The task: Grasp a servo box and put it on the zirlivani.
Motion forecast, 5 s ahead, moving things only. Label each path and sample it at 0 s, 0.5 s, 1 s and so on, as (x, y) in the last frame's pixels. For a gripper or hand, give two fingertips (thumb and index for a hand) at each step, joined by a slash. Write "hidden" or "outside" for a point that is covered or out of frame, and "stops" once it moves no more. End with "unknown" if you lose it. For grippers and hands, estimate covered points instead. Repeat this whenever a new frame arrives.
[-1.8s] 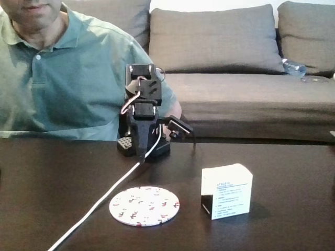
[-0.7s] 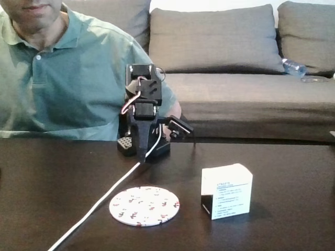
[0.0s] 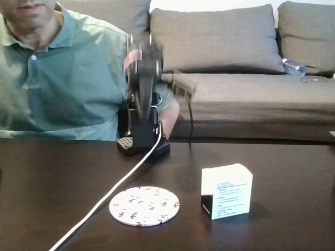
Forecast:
white servo box: (227, 191) (227, 191) (227, 191) (227, 191) (227, 191) (224, 188) (222, 182) (184, 138) (143, 107) (134, 154) (143, 167)
gripper: (145, 117)/(146, 114) (201, 111)/(221, 103) (213, 145)/(236, 154) (210, 158)/(231, 167) (209, 169)/(230, 180) (205, 192)/(225, 209) (207, 195)/(217, 203) (208, 127)/(219, 128) (118, 119)/(113, 119) (123, 166)/(120, 171) (132, 177)/(130, 183)

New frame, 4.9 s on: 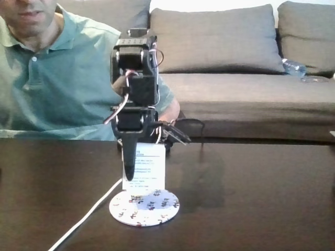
white servo box: (143, 166) (141, 172) (140, 176) (140, 179) (139, 186) stops
gripper: (133, 175)/(131, 181) (129, 183)/(126, 189) (129, 186)/(127, 193) (131, 184)/(127, 196) (135, 170)/(132, 179) (156, 105)/(158, 101) (132, 106)/(132, 106) (130, 169)/(130, 169) (133, 163)/(133, 163) stops

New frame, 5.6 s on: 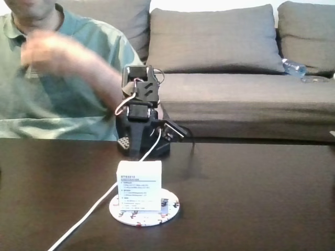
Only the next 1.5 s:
human hand: (27, 40)/(23, 49) (61, 139)/(54, 149) outside outside

